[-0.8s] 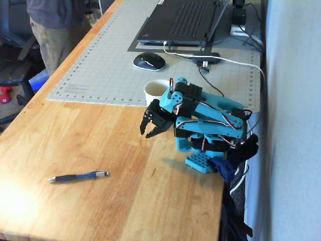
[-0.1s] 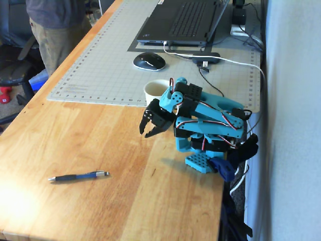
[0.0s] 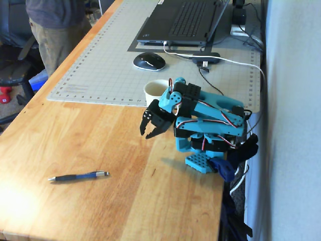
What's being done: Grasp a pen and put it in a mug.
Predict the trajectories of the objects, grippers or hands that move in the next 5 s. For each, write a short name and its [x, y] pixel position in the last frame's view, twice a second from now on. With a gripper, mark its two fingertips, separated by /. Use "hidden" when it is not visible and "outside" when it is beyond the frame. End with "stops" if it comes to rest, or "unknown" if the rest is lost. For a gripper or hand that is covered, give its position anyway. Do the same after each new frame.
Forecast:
blue and black pen: [79, 177] [79, 177] [79, 177] [79, 177] [78, 178] [79, 173] [83, 146] [87, 119] [107, 77] [136, 52] [150, 57]
gripper: [145, 139]/[143, 137] [127, 136]/[124, 132] [96, 161]/[95, 146] [81, 177]/[85, 162] [87, 183]/[89, 171] [86, 181]/[87, 178] [77, 156]/[76, 153] [84, 117]/[80, 115] [99, 67]/[96, 70] [133, 41]/[130, 44] [153, 50]/[149, 53]

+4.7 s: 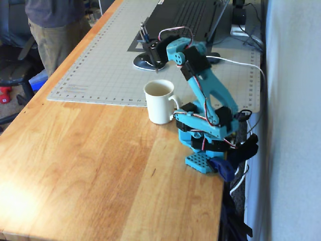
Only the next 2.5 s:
blue and black pen: [149, 48] [151, 64] [152, 79] [154, 95] stops
gripper: [146, 39]/[142, 42] [153, 55]/[150, 58] [156, 62]/[149, 67] [144, 71]/[136, 72] [123, 115]/[121, 114] [137, 143]/[136, 142]

